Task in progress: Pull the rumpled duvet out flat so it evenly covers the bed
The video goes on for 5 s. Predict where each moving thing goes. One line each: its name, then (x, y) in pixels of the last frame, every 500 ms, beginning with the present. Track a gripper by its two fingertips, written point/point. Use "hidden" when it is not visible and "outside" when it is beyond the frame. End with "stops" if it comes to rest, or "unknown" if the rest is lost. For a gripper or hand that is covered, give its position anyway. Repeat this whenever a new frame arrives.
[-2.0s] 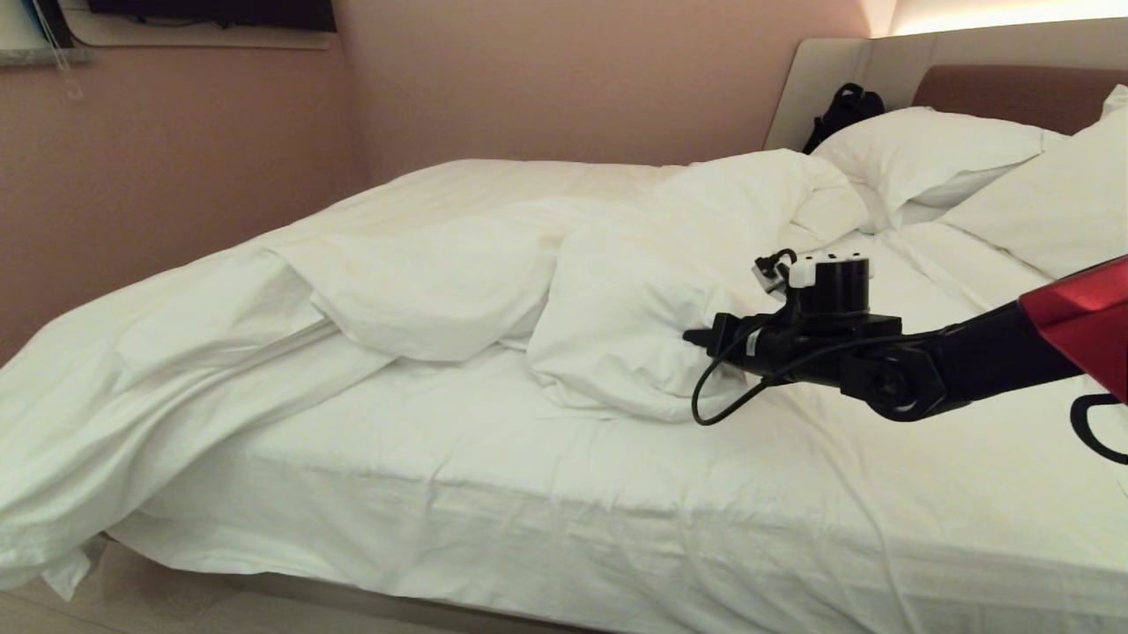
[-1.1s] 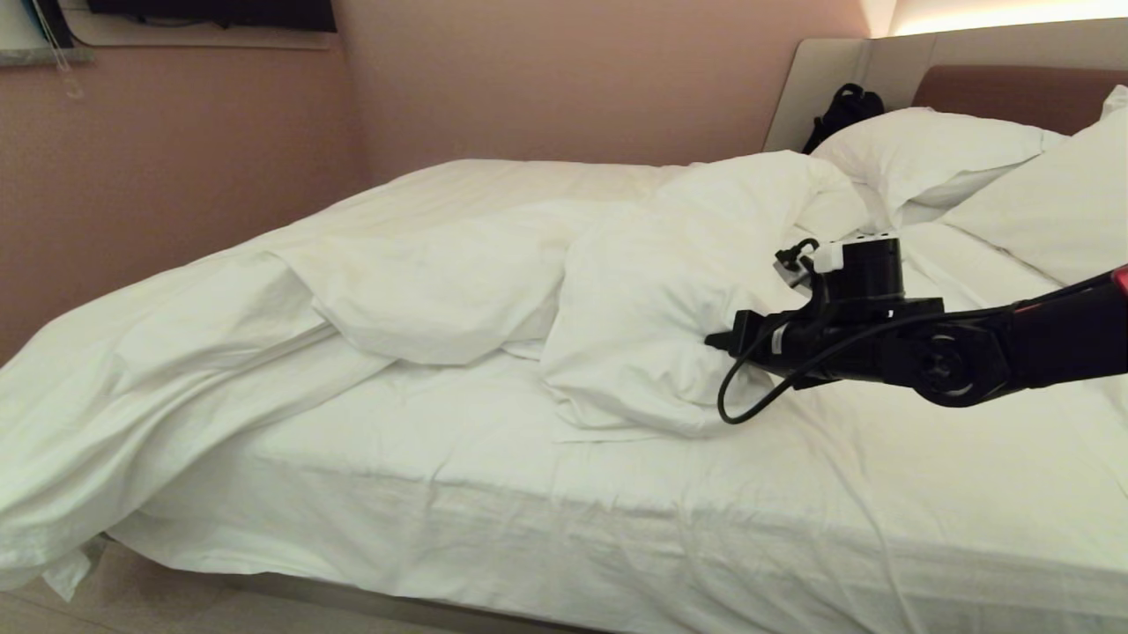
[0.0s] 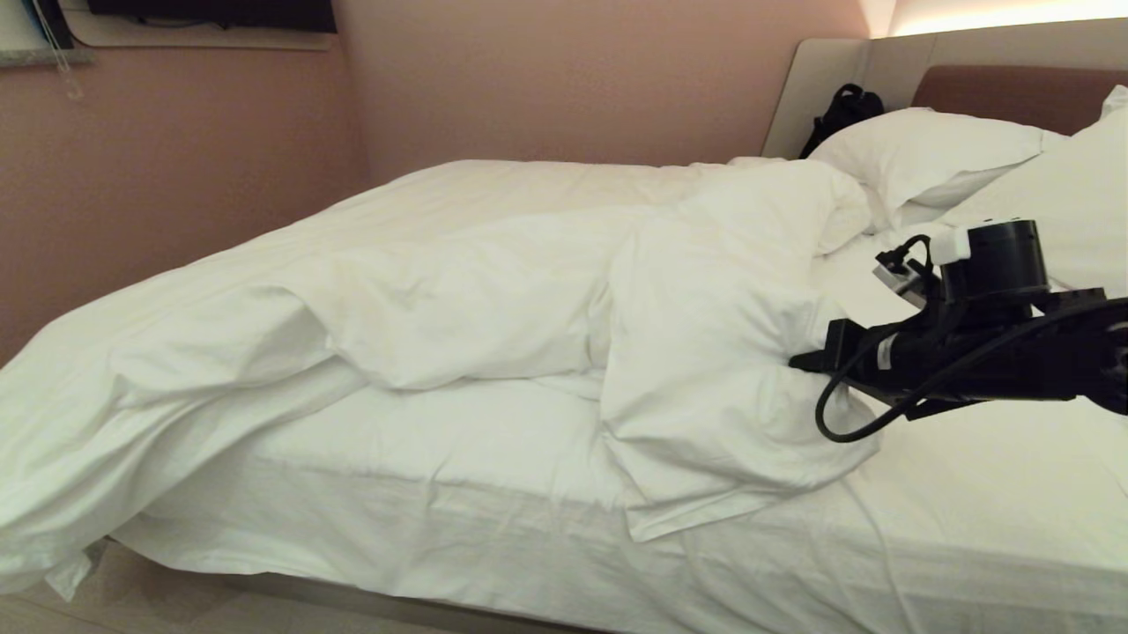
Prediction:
white duvet: (474, 319) (510, 334) (543, 354) (561, 370) (566, 379) (567, 384) (567, 390) (569, 395) stops
black robot gripper: (786, 365)/(790, 359) (873, 371)/(876, 366) (955, 403)/(958, 396) (1023, 451)/(1027, 444) (1061, 483)/(1064, 475) outside outside outside outside outside outside

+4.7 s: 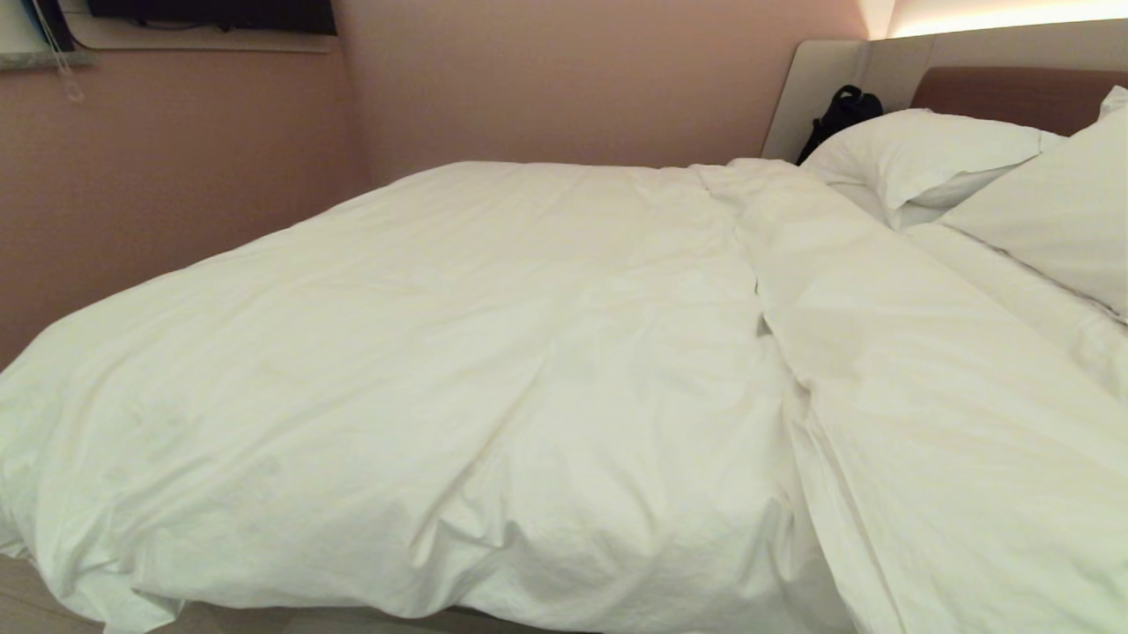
black robot gripper: outside outside outside outside outside (899, 322)/(906, 333) (811, 321)/(831, 330) (748, 337)/(807, 338) (716, 353)/(800, 355) (697, 368)/(784, 370) (683, 379)/(771, 382)

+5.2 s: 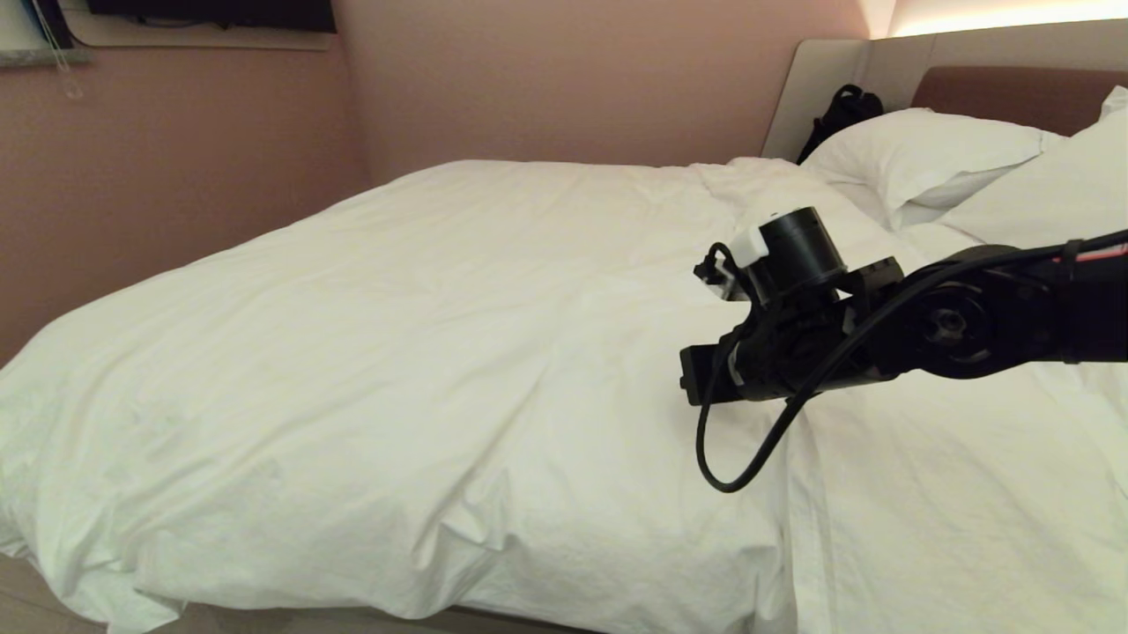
black robot gripper: (679, 382)/(767, 386) (655, 399)/(744, 394) (624, 412)/(709, 404) (603, 430)/(682, 420) (595, 448)/(669, 436) (592, 461)/(664, 446) (591, 461)/(661, 447) (603, 458)/(638, 452) (611, 455)/(624, 453) (628, 447)/(638, 446) (648, 447)/(657, 445)

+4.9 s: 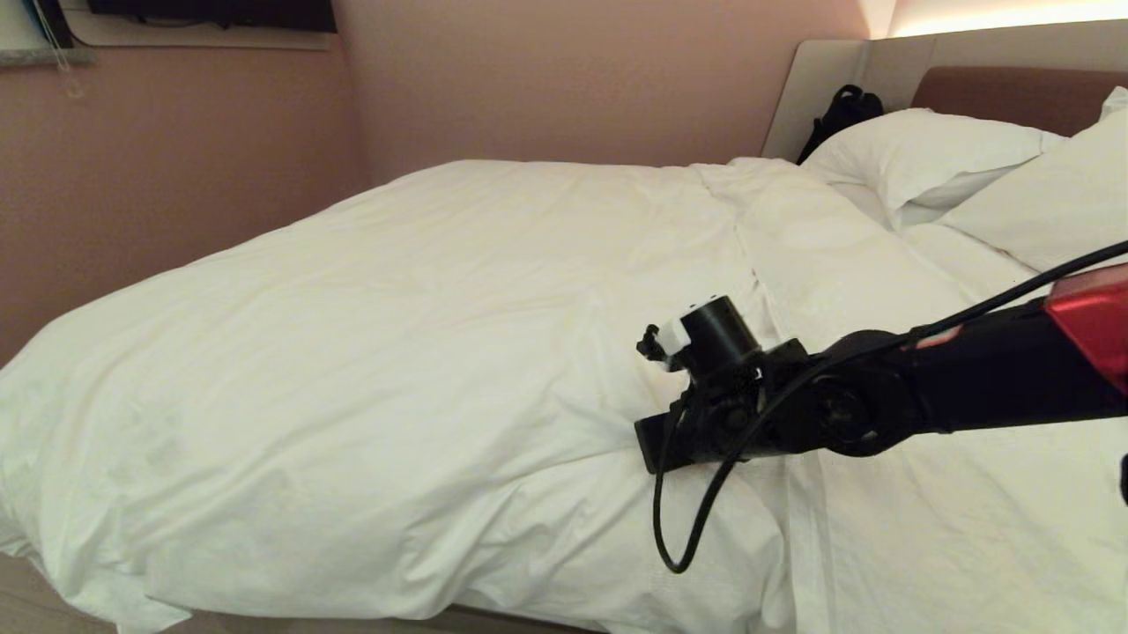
black robot gripper: (645, 440)/(654, 439) (668, 486)/(677, 484) (666, 504)/(675, 502) (634, 514)/(685, 509) (657, 466)/(759, 458) (708, 431)/(821, 428) (806, 376)/(920, 381) (922, 350)/(1035, 362) (972, 460)/(1079, 456) (973, 598)/(1075, 579) (895, 632)/(1011, 632)

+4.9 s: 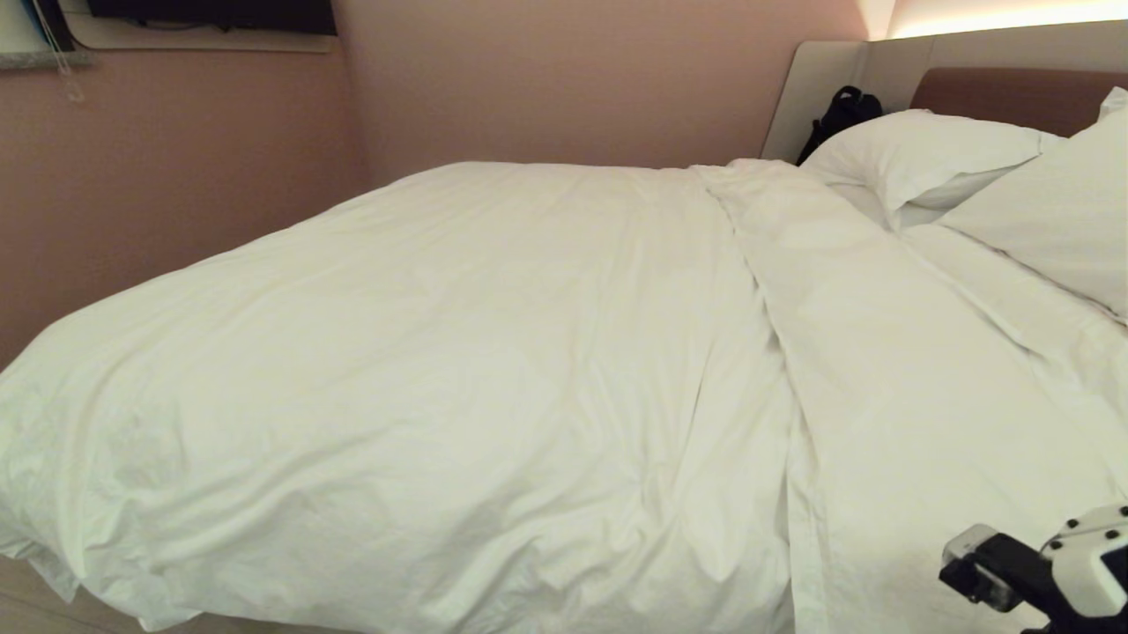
black robot gripper: (908, 632)/(1022, 632) (861, 632)/(981, 632) (849, 632)/(968, 632) (780, 632)/(877, 632) (779, 632)/(862, 632) (784, 632)/(852, 632) (788, 632)/(843, 632) (783, 632)/(836, 632) (790, 632)/(841, 618) (808, 632)/(836, 629) (814, 632)/(823, 632)

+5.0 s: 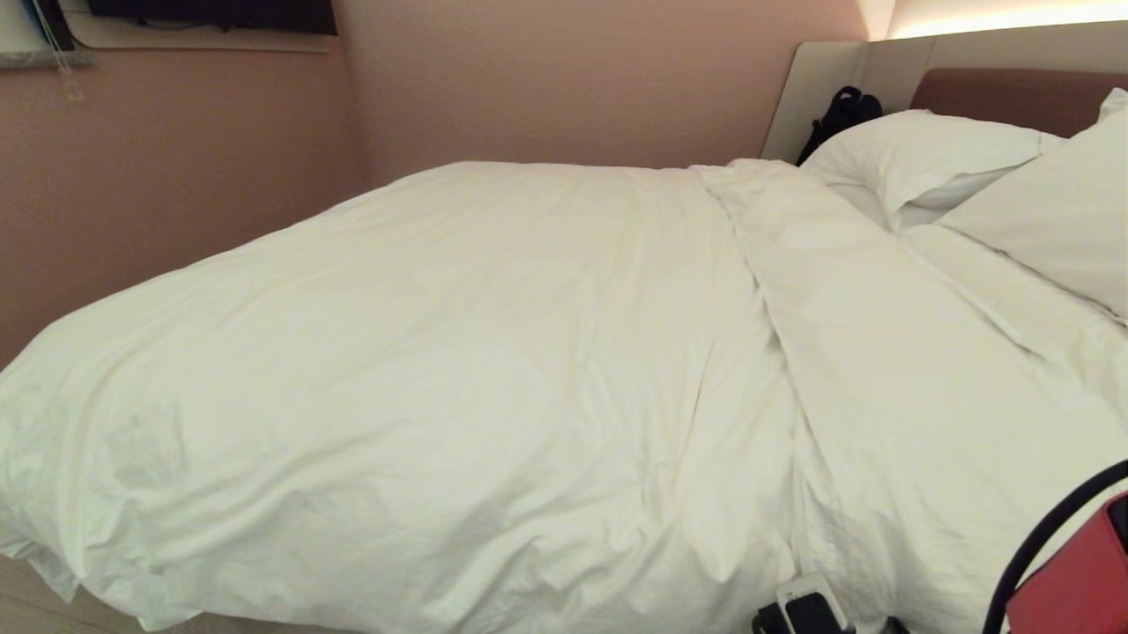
black robot gripper: (814, 632)/(823, 632) (826, 629)/(835, 623) (857, 563)/(865, 556) (929, 506)/(938, 499) (947, 540)/(956, 533) (907, 595)/(917, 589) (882, 630)/(938, 624) (935, 628)/(1022, 613) outside outside outside

